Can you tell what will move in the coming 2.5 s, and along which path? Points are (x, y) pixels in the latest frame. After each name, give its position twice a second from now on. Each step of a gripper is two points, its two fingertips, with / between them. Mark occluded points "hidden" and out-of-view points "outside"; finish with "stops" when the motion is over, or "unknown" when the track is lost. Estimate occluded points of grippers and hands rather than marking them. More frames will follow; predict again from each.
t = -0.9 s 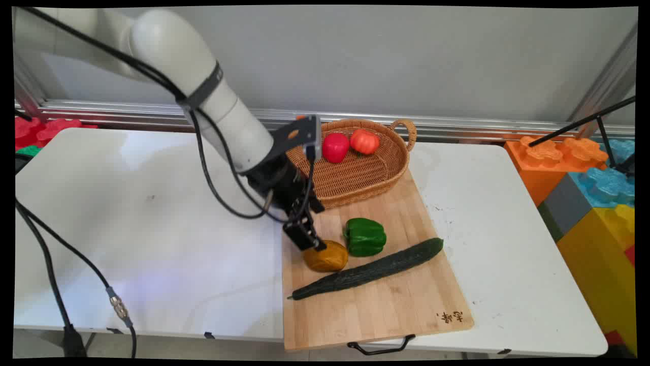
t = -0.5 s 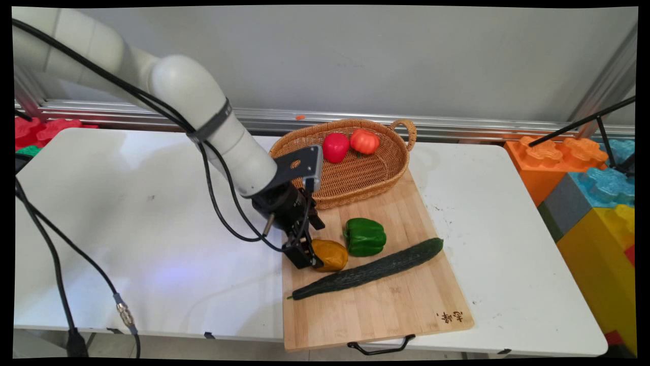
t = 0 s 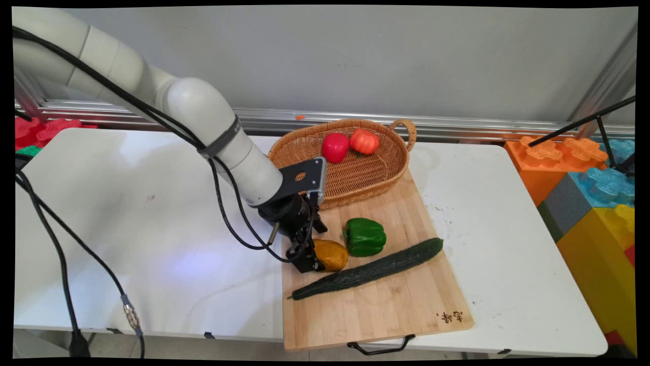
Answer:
yellow mango: (325, 255) (325, 255) (330, 232) (351, 182) (362, 146) (360, 144)
black robot gripper: (321, 268)/(324, 230) (324, 268)/(324, 240) (327, 246)/(326, 218) (348, 197)/(346, 170) (361, 160)/(358, 137) (359, 159)/(356, 135)

